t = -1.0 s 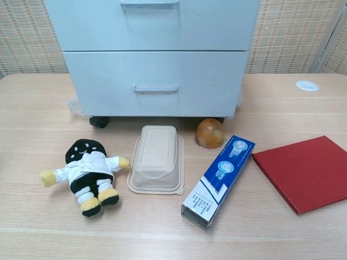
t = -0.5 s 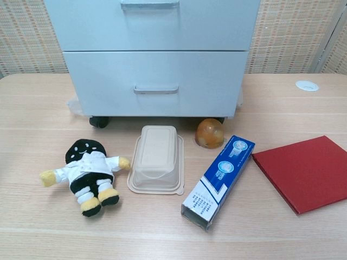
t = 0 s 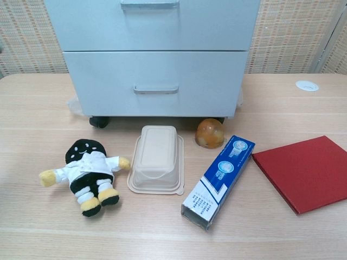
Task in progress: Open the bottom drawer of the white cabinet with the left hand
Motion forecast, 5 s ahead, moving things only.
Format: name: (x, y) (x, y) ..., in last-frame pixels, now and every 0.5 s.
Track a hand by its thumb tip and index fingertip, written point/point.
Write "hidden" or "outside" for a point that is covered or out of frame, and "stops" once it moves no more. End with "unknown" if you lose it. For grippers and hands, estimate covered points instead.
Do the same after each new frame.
white cabinet drawer with handle: (156, 83) (156, 83) (156, 83) (156, 83) (156, 83) (156, 84) (155, 85) (155, 87) (154, 90) (154, 93) (153, 96)
left robot hand: outside (73, 71)/(98, 52) (123, 82)/(145, 65) (140, 92)/(159, 78) (141, 98)/(158, 85) (140, 101)/(156, 89) (138, 104)/(154, 91) (136, 109)/(151, 96) (132, 115)/(149, 101) (132, 121)/(148, 107) (131, 126)/(147, 112)

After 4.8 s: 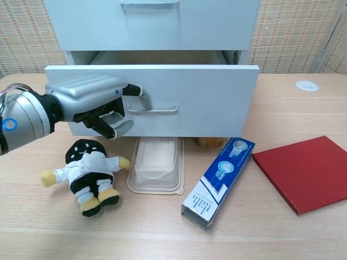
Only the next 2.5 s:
white cabinet drawer with handle: (153, 95) (153, 98) (153, 101) (152, 104) stops
left robot hand: (132, 123)/(149, 109) (128, 129)/(146, 115) (125, 137)/(145, 121) (124, 138)/(145, 121) (120, 116)/(136, 106) (113, 88)/(121, 91)

